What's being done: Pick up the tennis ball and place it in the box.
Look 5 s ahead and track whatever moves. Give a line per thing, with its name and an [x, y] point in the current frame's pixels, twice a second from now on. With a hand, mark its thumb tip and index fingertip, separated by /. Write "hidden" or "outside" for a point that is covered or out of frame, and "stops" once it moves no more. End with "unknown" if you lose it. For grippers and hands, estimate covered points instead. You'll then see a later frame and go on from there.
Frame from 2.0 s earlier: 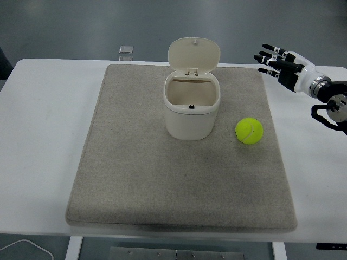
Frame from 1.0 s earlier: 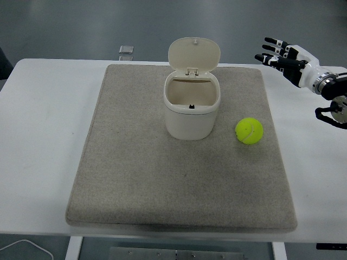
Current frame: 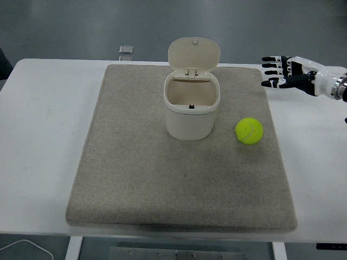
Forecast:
yellow tennis ball: [249, 131] [249, 131] [249, 131] [249, 131] [249, 131] [249, 131] [249, 131] [249, 131] [248, 129] [250, 130] [256, 122]
black and white robot hand: [261, 83]/[262, 59] [265, 97]/[254, 66] [260, 114]/[245, 90] [260, 129]/[241, 99] [259, 140]/[240, 108] [256, 141]/[238, 109] [254, 142]/[237, 109] [249, 144]/[233, 112] [248, 142]/[233, 120] [249, 143]/[235, 122] [255, 135]/[240, 115]

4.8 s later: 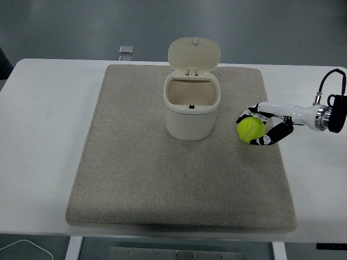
yellow tennis ball: [251, 130] [263, 110] [248, 93] [218, 87] [207, 80] [199, 79] [197, 82] [195, 86] [194, 86] [194, 88] [195, 96]
black and white robot hand: [250, 142]/[236, 122] [263, 123]/[246, 102] [249, 108]/[229, 85] [219, 102]/[199, 77] [205, 95]/[188, 70] [197, 94]/[181, 68] [195, 96]/[180, 71] [192, 100]/[178, 75] [191, 100]/[177, 75] [192, 103]/[177, 72] [194, 106]/[178, 70]

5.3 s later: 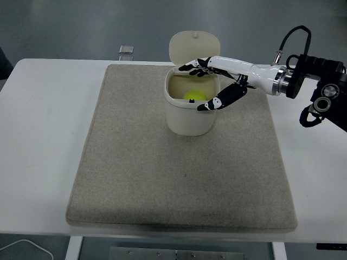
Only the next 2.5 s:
black and white robot hand: [197, 108]/[179, 69] [231, 110]/[207, 71] [247, 92]/[233, 57] [254, 71]/[253, 42] [265, 50]/[271, 33] [264, 47]/[272, 34]

